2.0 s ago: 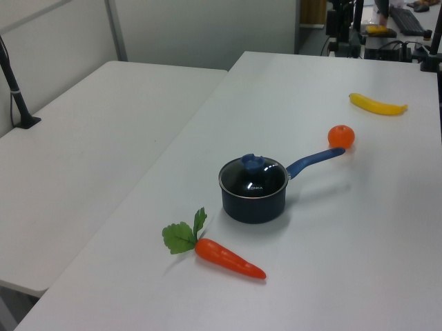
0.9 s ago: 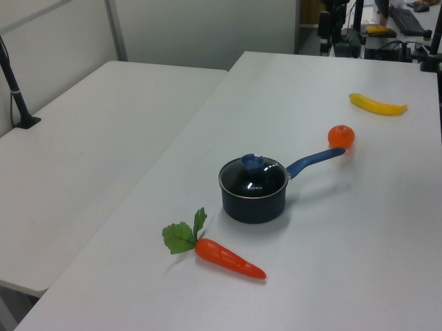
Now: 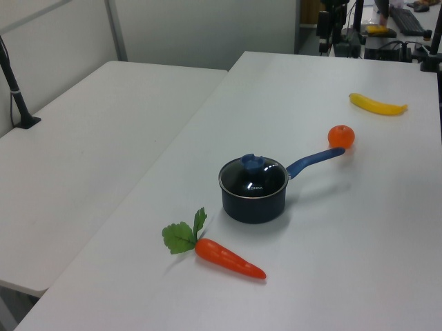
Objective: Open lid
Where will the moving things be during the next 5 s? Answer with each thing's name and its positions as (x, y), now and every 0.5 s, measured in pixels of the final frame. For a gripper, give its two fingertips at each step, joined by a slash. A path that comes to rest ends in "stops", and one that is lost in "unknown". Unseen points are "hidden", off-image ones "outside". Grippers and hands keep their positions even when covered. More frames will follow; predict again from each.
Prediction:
gripper: (335, 44)/(324, 52) (334, 42)/(323, 50) (331, 38)/(319, 46) (314, 42)/(301, 48) (297, 64)/(283, 71) (283, 84)/(268, 92) (273, 112)/(258, 122) (260, 140)/(246, 154) (259, 151)/(246, 166) (256, 155)/(248, 167) (255, 154)/(247, 165)

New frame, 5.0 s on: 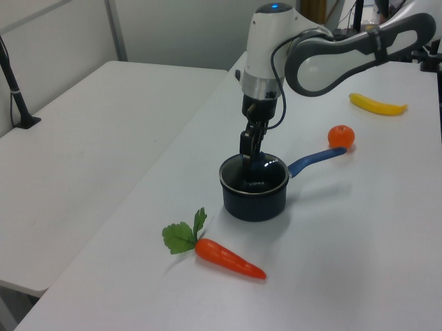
glass lid with blue knob: (253, 172) (260, 137) (273, 95) (293, 90) (292, 101) (292, 110) (289, 120) (287, 125) (289, 134) stops
gripper: (255, 153)/(247, 164) (262, 119)/(254, 129) (278, 75)/(267, 81) (297, 75)/(286, 80) (296, 86)/(285, 92) (296, 96)/(286, 103) (292, 106)/(282, 113) (291, 110)/(281, 117) (293, 120)/(283, 127) (297, 120)/(283, 132) (301, 93)/(285, 103)

